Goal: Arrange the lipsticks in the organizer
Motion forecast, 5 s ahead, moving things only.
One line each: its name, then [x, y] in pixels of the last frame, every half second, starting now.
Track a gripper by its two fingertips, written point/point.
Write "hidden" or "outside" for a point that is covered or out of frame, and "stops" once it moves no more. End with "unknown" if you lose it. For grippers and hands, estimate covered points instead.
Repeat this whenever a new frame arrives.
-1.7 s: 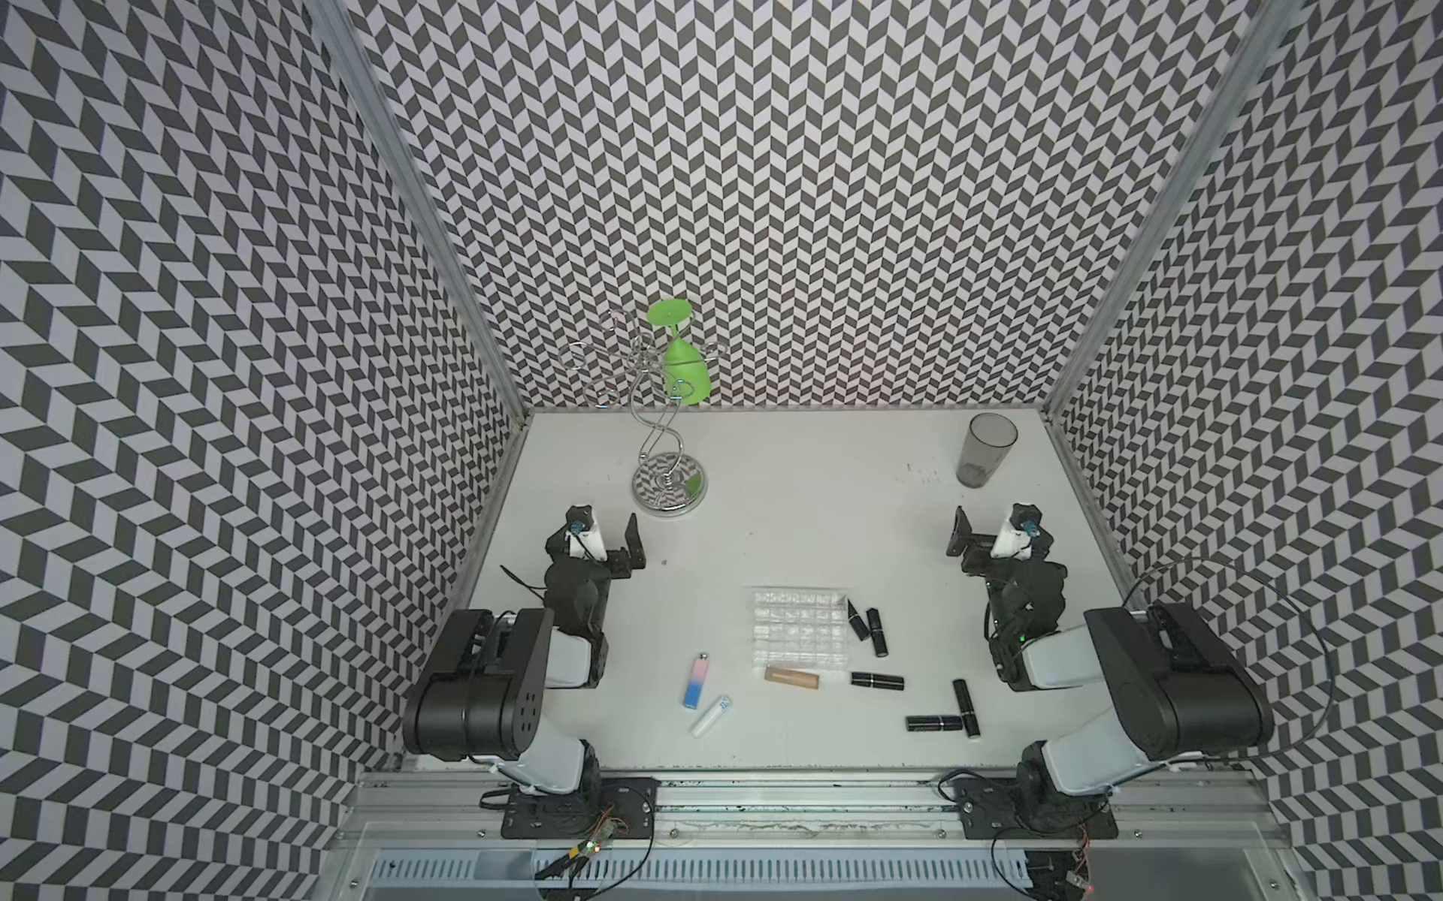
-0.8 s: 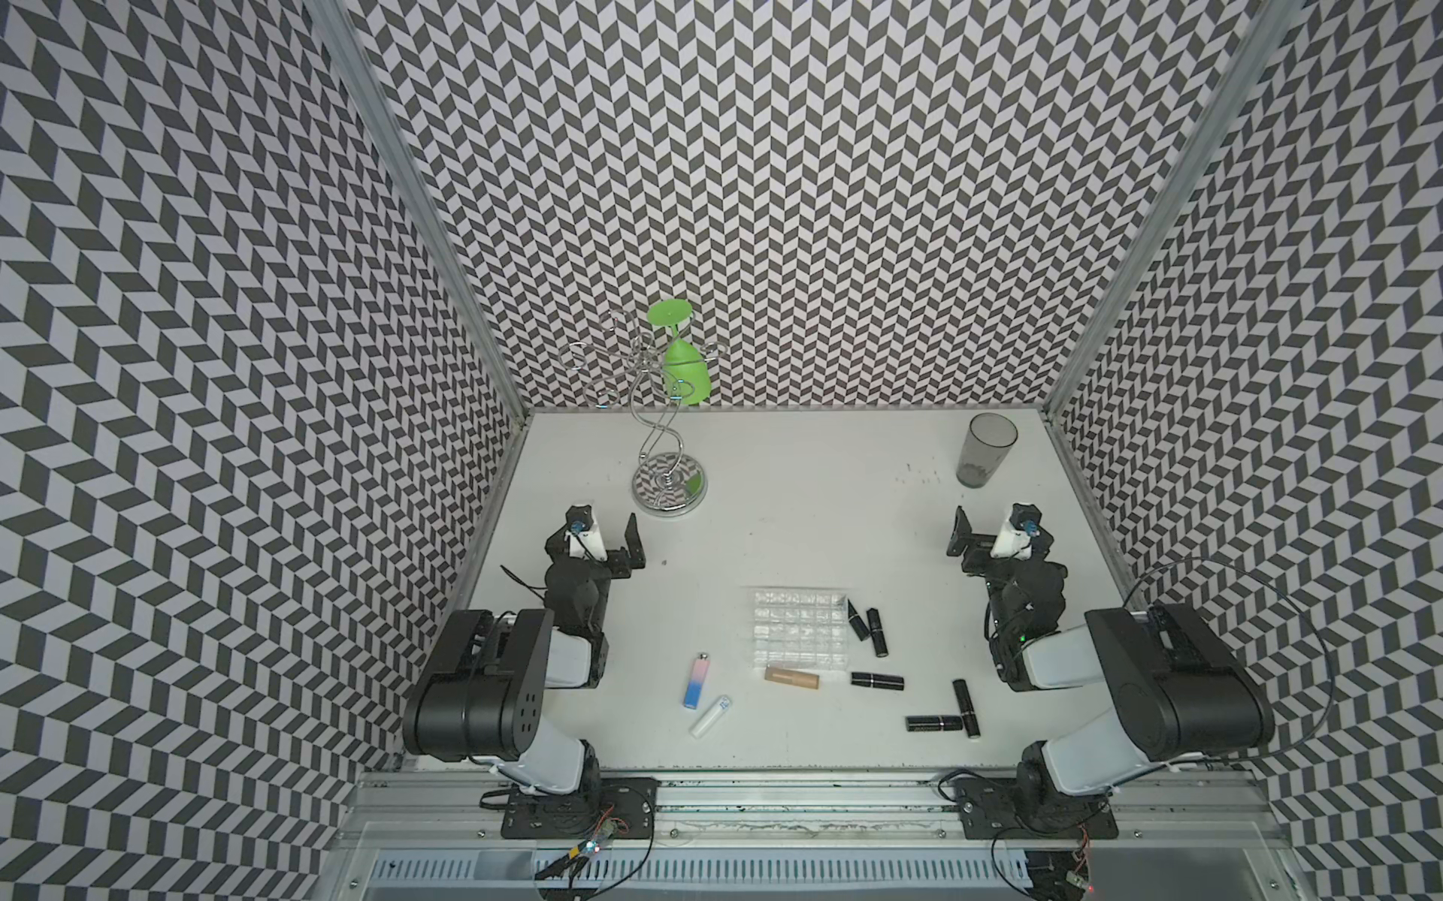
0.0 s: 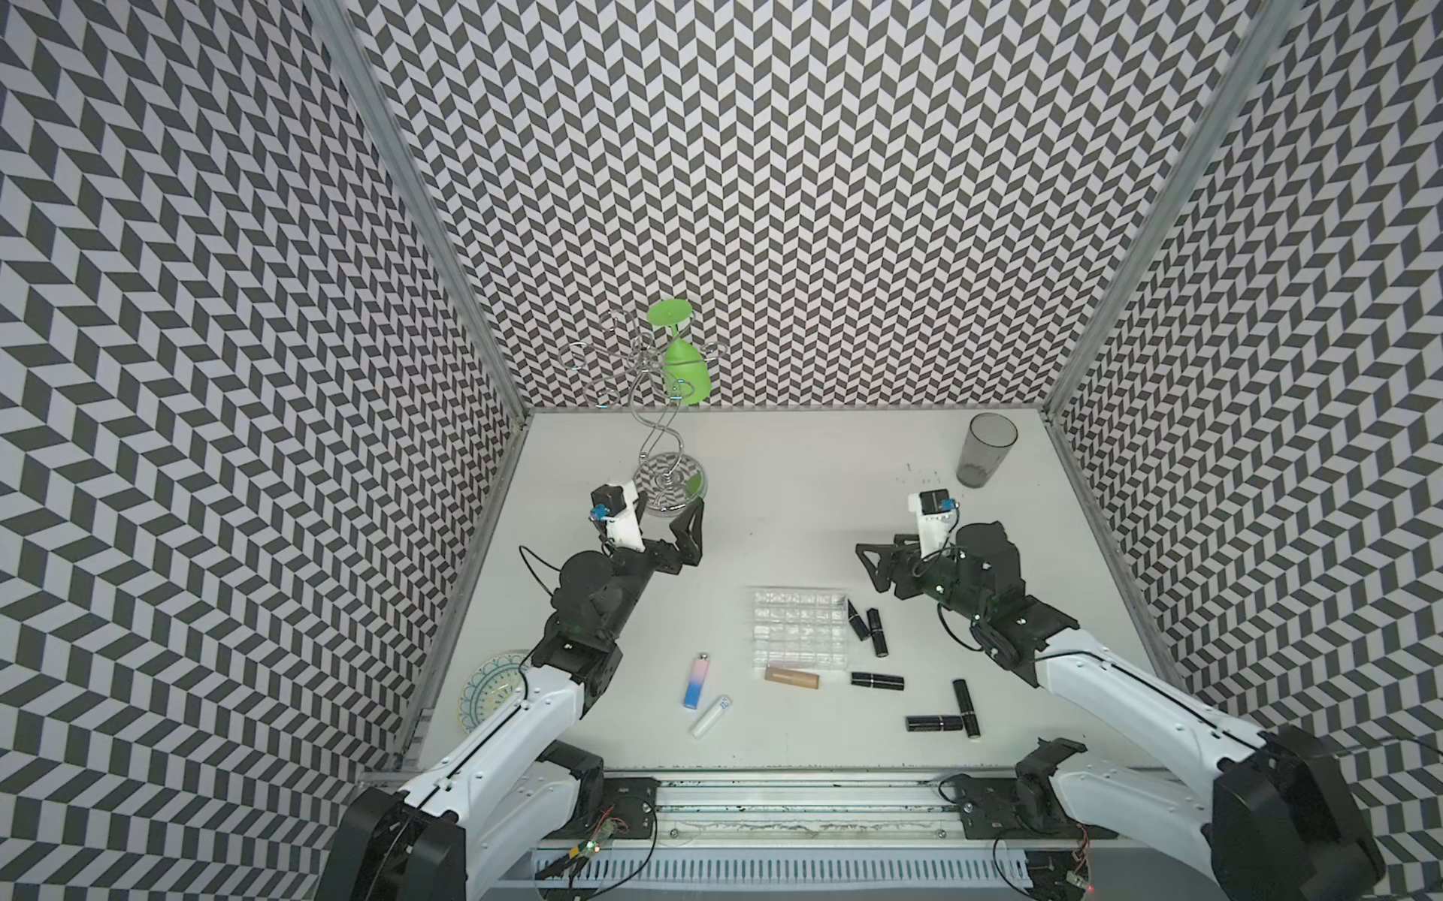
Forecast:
black lipstick: [877, 631] [877, 631] [877, 631] [877, 610] [852, 577] [835, 618] [834, 620] [834, 617] [841, 608] [836, 593] [837, 594]
left gripper: [643, 491]/[701, 498] [679, 516]/[727, 526] [715, 541]/[753, 554] [728, 552]/[762, 568] [773, 565]/[796, 604] [815, 595]/[829, 634] [828, 605]/[837, 634] [831, 611]/[837, 629] [837, 603]/[843, 619] [832, 589]/[841, 602] [832, 588]/[844, 599]
right gripper: [855, 547]/[900, 536] [861, 586]/[893, 580] [868, 624]/[886, 624] [870, 606]/[884, 604] [845, 574]/[855, 563] [826, 610]/[827, 596] [825, 611]/[825, 597] [825, 608]/[827, 595] [832, 610]/[840, 585] [866, 605]/[886, 582] [891, 603]/[918, 586]

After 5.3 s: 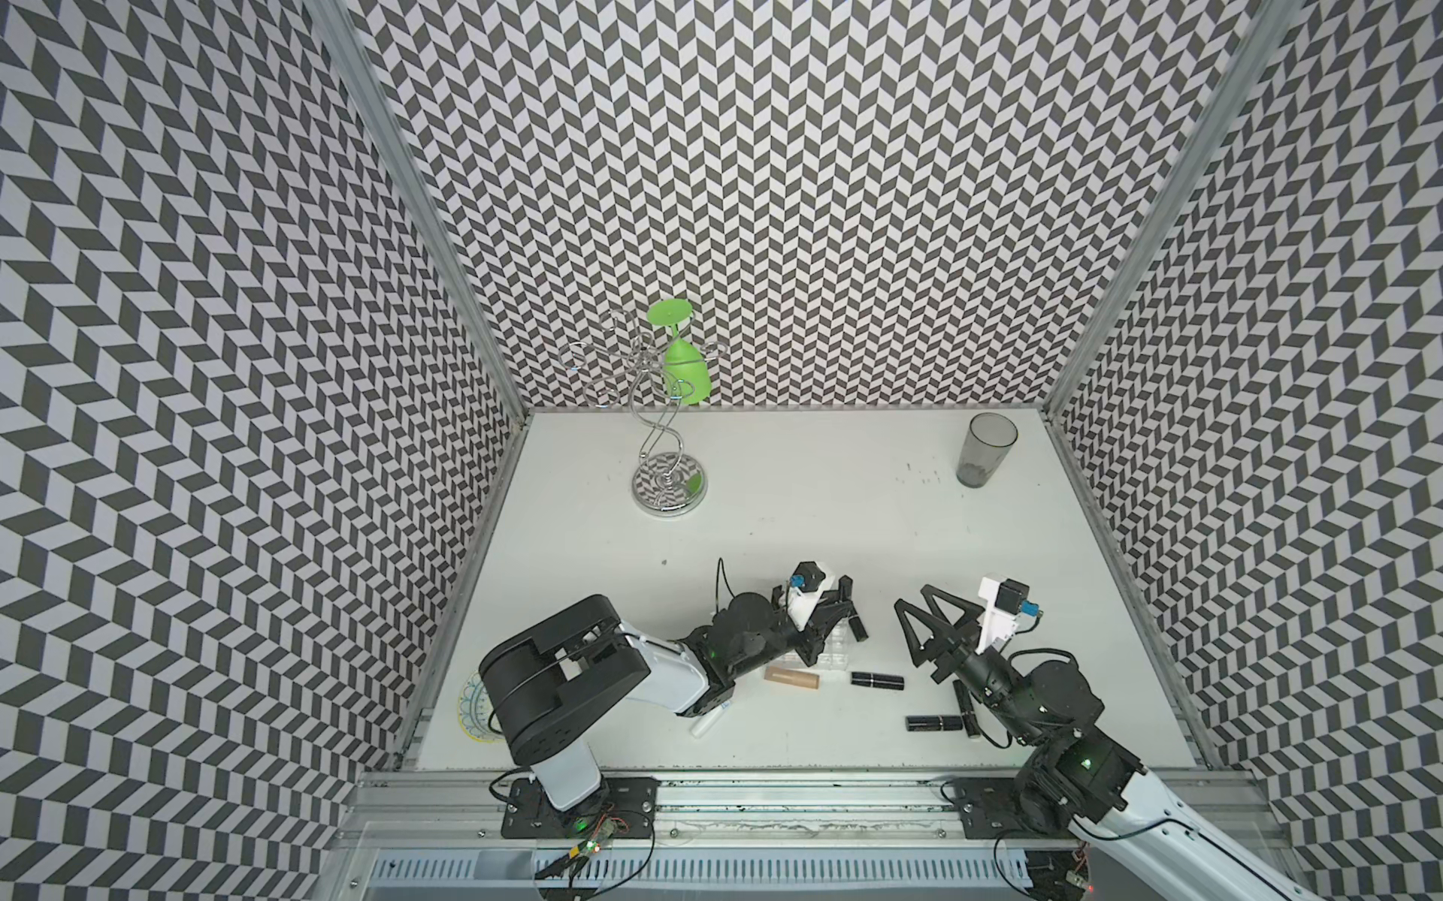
left gripper: [839, 592]/[850, 604] [836, 591]/[849, 601] [834, 590]/[848, 599] [836, 596]/[850, 603] [832, 599]/[848, 606] [824, 591]/[850, 604] [789, 568]/[836, 593] [753, 562]/[800, 582] [755, 579]/[797, 596] [756, 591]/[797, 608] [760, 592]/[798, 614]
right gripper: [895, 604]/[924, 588] [902, 604]/[931, 589] [906, 604]/[936, 590] [908, 602]/[938, 590] [909, 601]/[938, 590] [901, 606]/[932, 595] [869, 610]/[903, 601] [836, 603]/[870, 594] [843, 613]/[869, 604] [849, 614]/[869, 605] [854, 597]/[870, 590]

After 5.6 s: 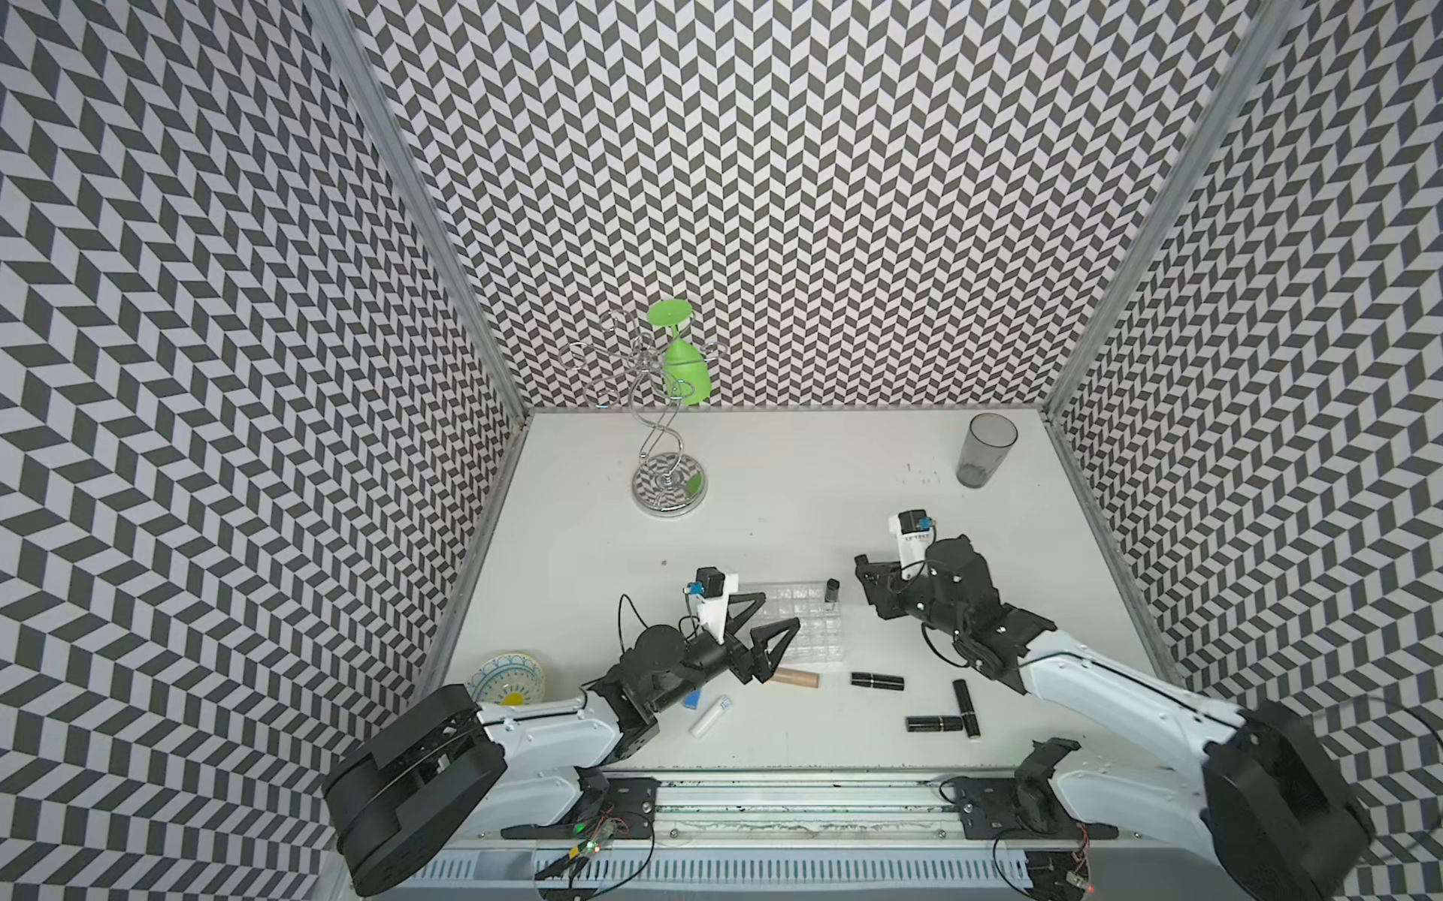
black lipstick: [866, 579] [843, 588] [832, 613] [821, 601] [815, 611] [812, 626] [814, 631] [815, 632] [815, 633] [814, 625] [761, 676]
left gripper: [764, 595]/[800, 622] [789, 606]/[805, 658] [785, 604]/[807, 653] [768, 600]/[802, 666] [780, 610]/[814, 666] [800, 624]/[832, 662] [805, 626]/[834, 651] [807, 627]/[831, 647] [809, 628]/[827, 641] [808, 621]/[825, 632] [777, 603]/[796, 611]
right gripper: [859, 577]/[873, 570] [834, 583]/[843, 572] [821, 606]/[830, 592] [813, 598]/[818, 585] [808, 606]/[809, 593] [803, 617]/[800, 606] [805, 624]/[800, 613] [805, 625]/[800, 616] [804, 626]/[800, 616] [812, 624]/[800, 603] [826, 616]/[826, 597]

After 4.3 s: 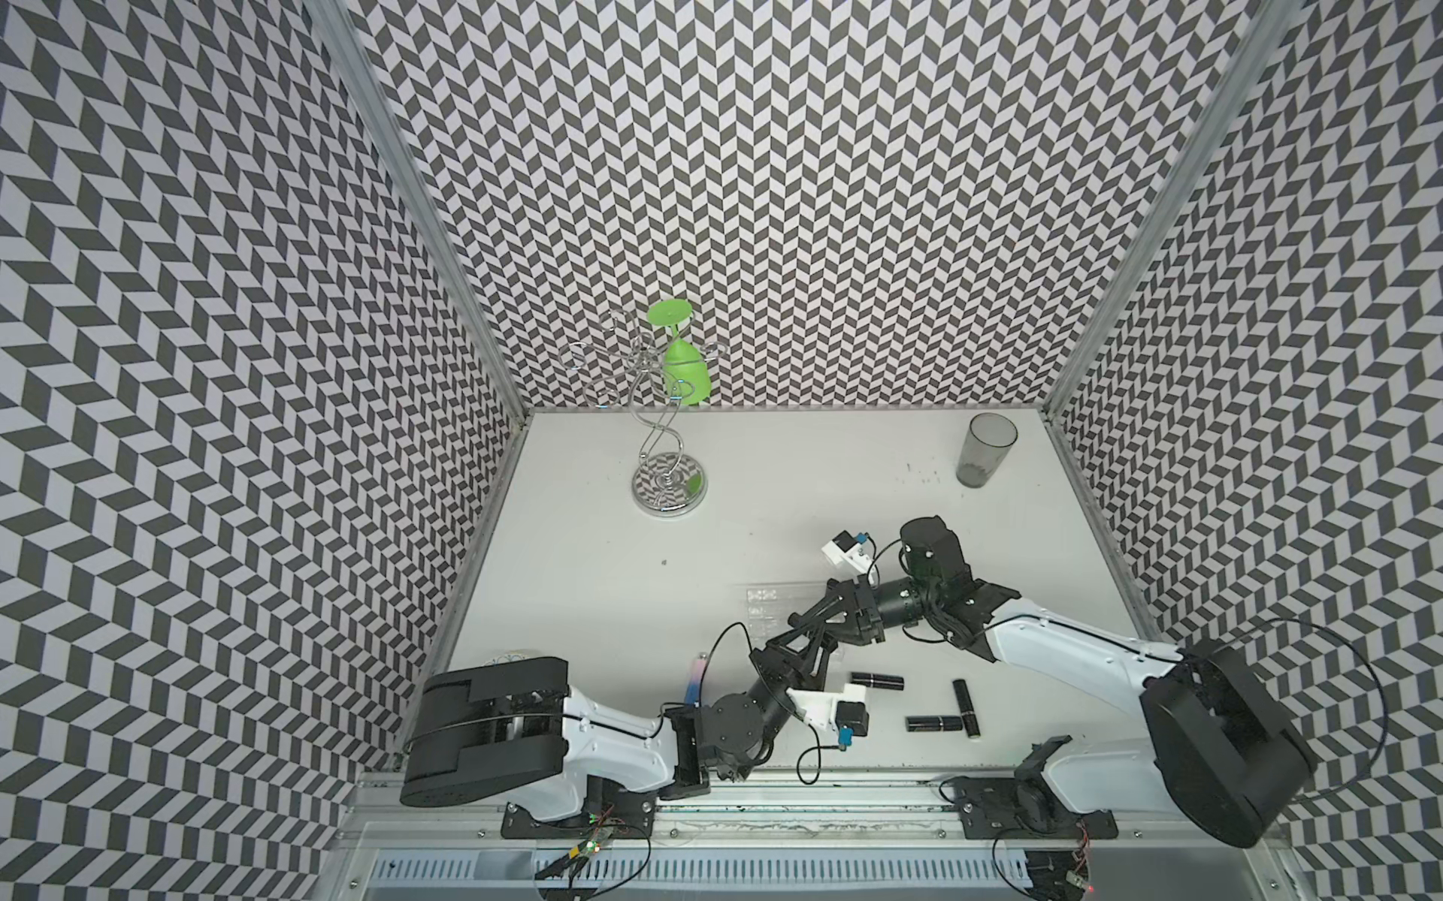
black lipstick: [814, 633] [784, 654] [727, 710] [670, 766] stops
black lipstick: [877, 680] [877, 680] [877, 680] [877, 680] [877, 680] [877, 680] [875, 686] [878, 705] [883, 719] stops
left gripper: [809, 628]/[825, 640] [790, 610]/[809, 619] [758, 592]/[777, 598] [726, 574]/[746, 577] [737, 581]/[753, 585] [747, 577]/[762, 585] [752, 580]/[768, 591] [751, 587]/[767, 598] [830, 640]/[844, 678] [873, 696]/[888, 714] [882, 707]/[886, 730]
right gripper: [803, 626]/[798, 615] [821, 620]/[815, 599] [833, 612]/[843, 595] [845, 604]/[870, 590] [850, 644]/[878, 632] [866, 675]/[888, 662] [869, 687]/[887, 672] [870, 693]/[888, 677] [879, 678]/[892, 658] [915, 606]/[927, 583] [906, 595]/[918, 574]

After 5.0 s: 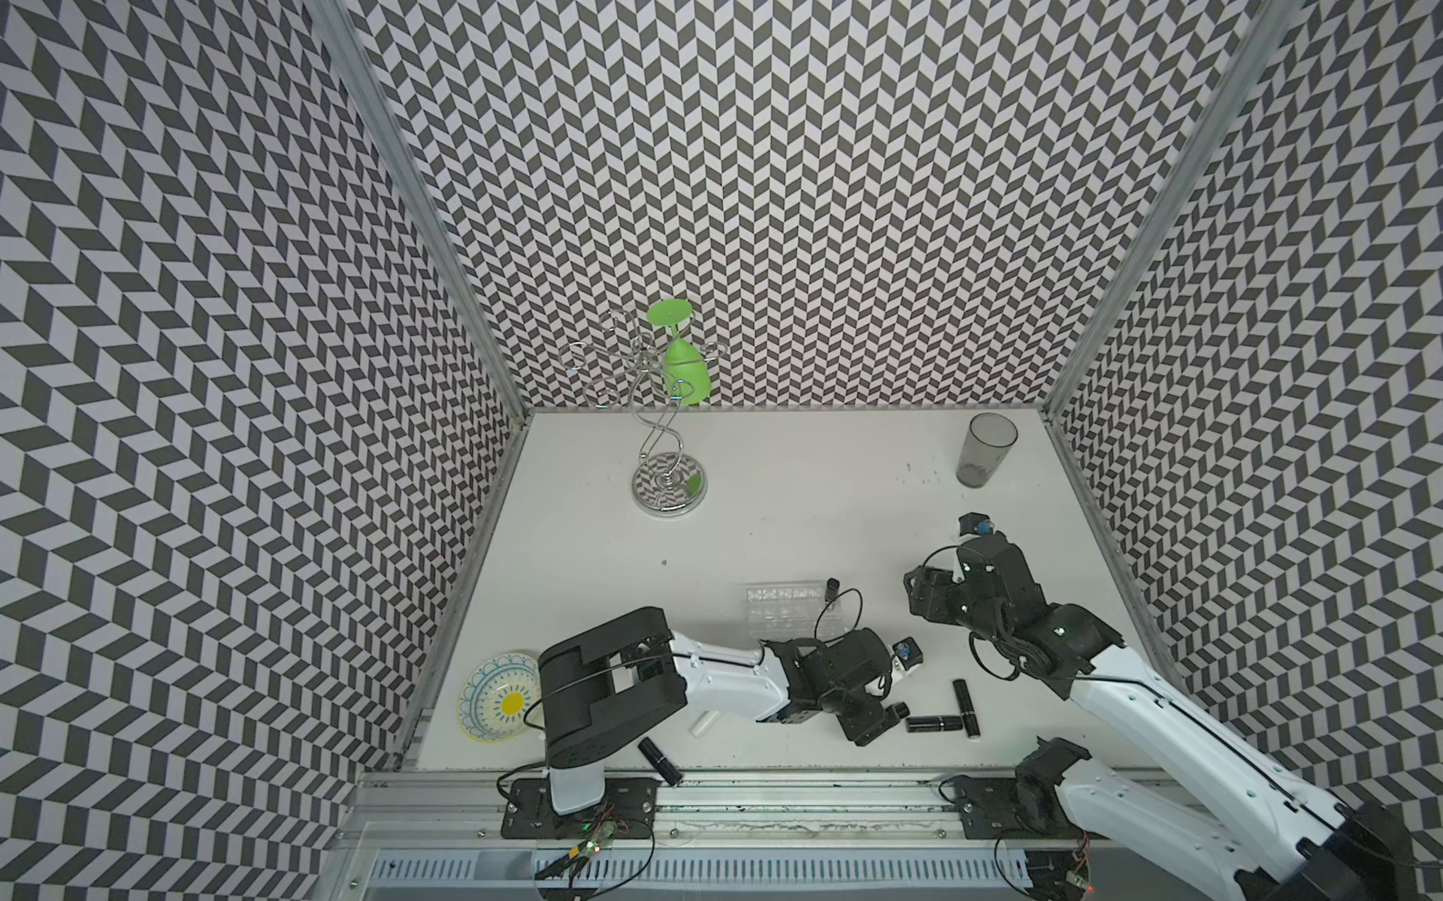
black lipstick: [884, 721] hidden hidden hidden [848, 671] [837, 649] [831, 638] [828, 634] [821, 619] hidden hidden
left gripper: [882, 707]/[886, 730] [888, 710]/[893, 730] [888, 707]/[893, 725] [886, 703]/[891, 719] [852, 655]/[861, 667] [835, 639]/[844, 651] [825, 633]/[834, 644] [815, 625]/[835, 645] [783, 602]/[827, 636] [730, 592]/[782, 617] [722, 595]/[775, 617]
right gripper: [906, 595]/[918, 574] [902, 583]/[920, 570] [900, 579]/[920, 568] [897, 579]/[920, 570] [893, 570]/[922, 570] [854, 612]/[869, 602] [836, 627]/[845, 615] [830, 622]/[839, 613] [821, 611]/[830, 601] [811, 594]/[822, 586] [814, 595]/[825, 588]

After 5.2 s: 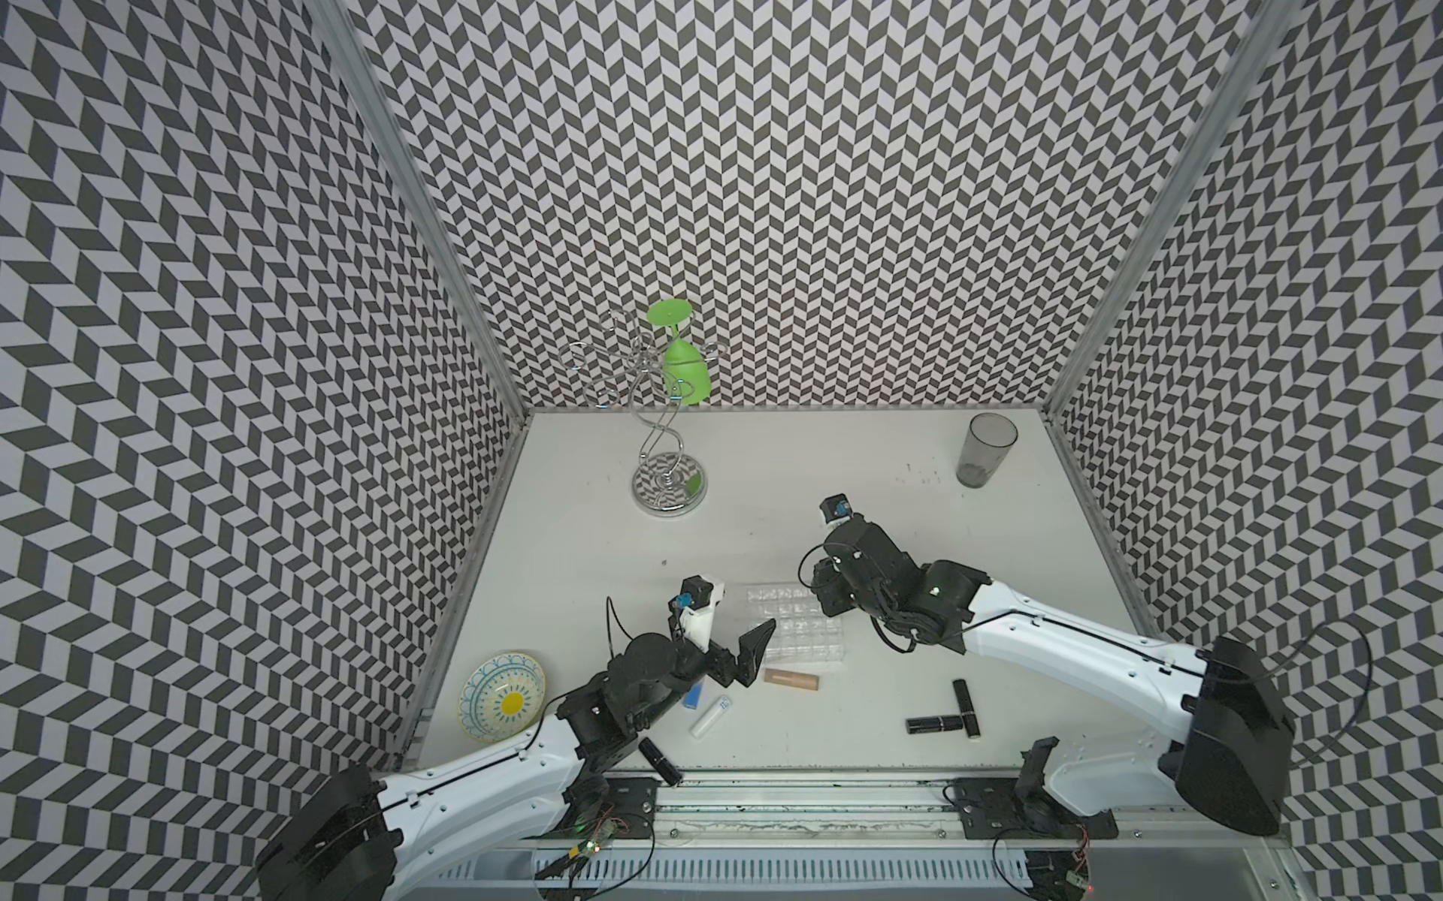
left gripper: [724, 597]/[776, 619] [726, 599]/[778, 622] [726, 598]/[778, 621] [726, 597]/[777, 619] [725, 598]/[776, 620] [726, 600]/[777, 623] [738, 605]/[781, 633] [751, 611]/[788, 646] stops
right gripper: [816, 597]/[827, 590] [816, 601]/[827, 595] [812, 599]/[823, 592] [813, 603]/[825, 596] [819, 610]/[835, 602] [820, 614]/[840, 605] [856, 638]/[878, 626] [920, 673]/[944, 663] [938, 683]/[970, 683] [925, 696]/[954, 692] [912, 710]/[939, 702]

